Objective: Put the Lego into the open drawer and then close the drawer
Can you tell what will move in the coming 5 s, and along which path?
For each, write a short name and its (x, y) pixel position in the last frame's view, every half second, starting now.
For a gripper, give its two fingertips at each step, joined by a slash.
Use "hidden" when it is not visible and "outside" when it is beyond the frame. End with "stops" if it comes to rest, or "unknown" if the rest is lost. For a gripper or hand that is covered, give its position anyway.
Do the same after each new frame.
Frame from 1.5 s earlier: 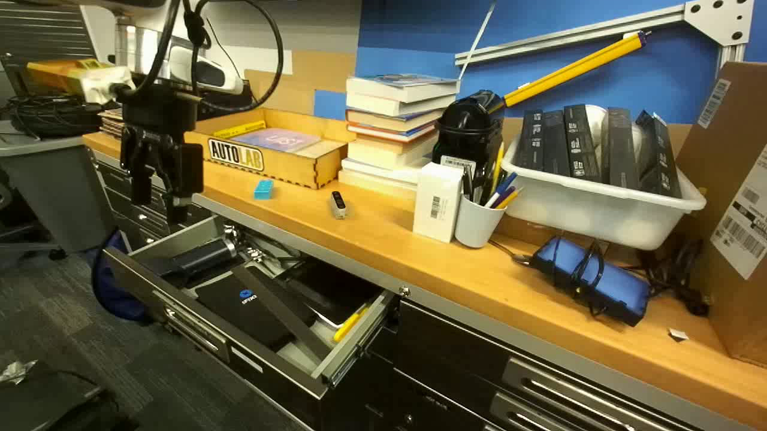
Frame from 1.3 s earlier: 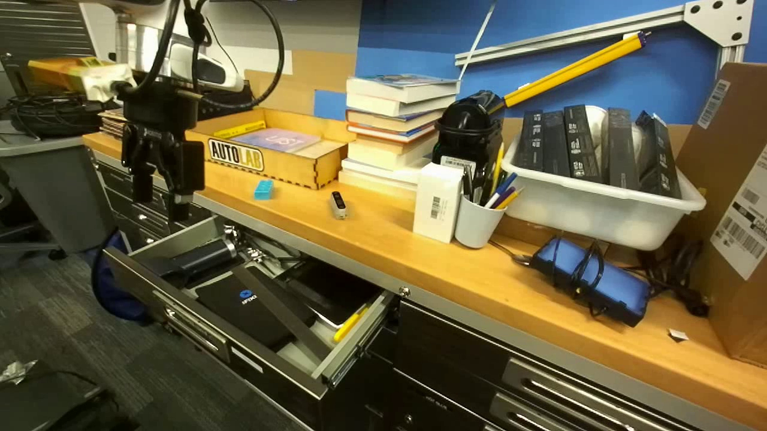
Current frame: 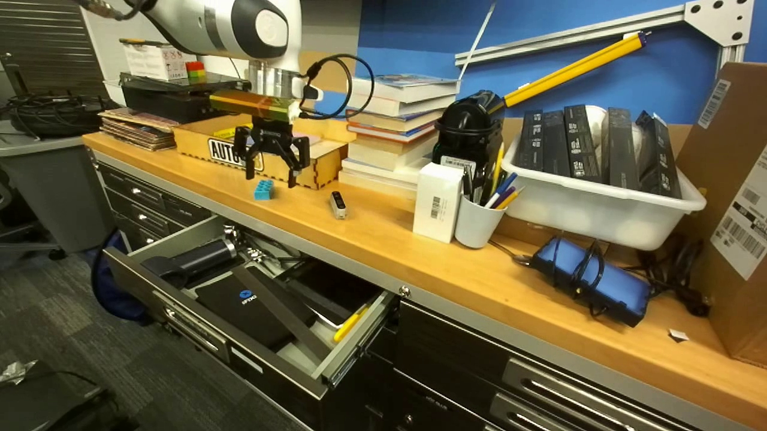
blue Lego brick: (264, 189) (264, 189) (252, 210) (240, 233) (231, 255) (235, 270) (240, 285) (254, 277) (283, 256) hidden hidden
black drawer with metal handle: (252, 306) (252, 306) (252, 306) (252, 306) (252, 306) (252, 306) (252, 306) (266, 299) (290, 287) (298, 283) (298, 283)
gripper: (291, 188)/(252, 181) (283, 191)/(246, 185) (280, 195)/(263, 192) (266, 211)/(252, 208) (244, 264)/(232, 257) (226, 305)/(204, 279) (178, 336)/(158, 301) (197, 340)/(180, 308) (249, 294)/(240, 270) (254, 277)/(243, 257) (250, 237)/(224, 223)

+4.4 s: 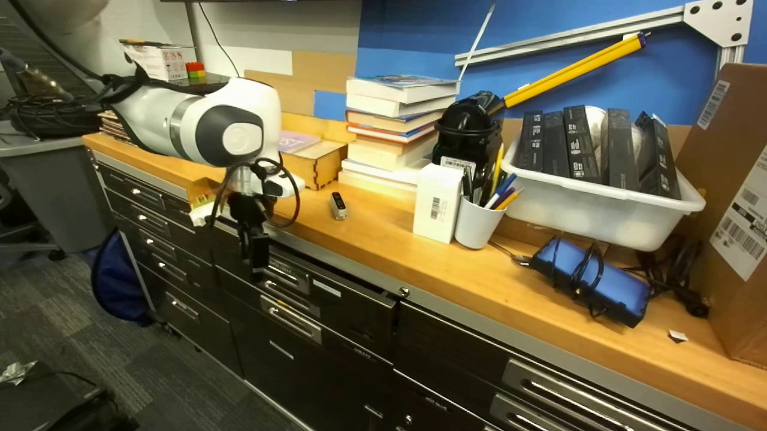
gripper: (257, 281)/(247, 260) (248, 247)/(226, 231) (254, 233)/(218, 222) (256, 268)/(218, 255) (252, 265)/(214, 252) (239, 269)/(208, 254) (217, 289)/(189, 272) (215, 313)/(186, 296) (218, 316)/(199, 295) (235, 299)/(226, 276) (254, 294)/(248, 272)

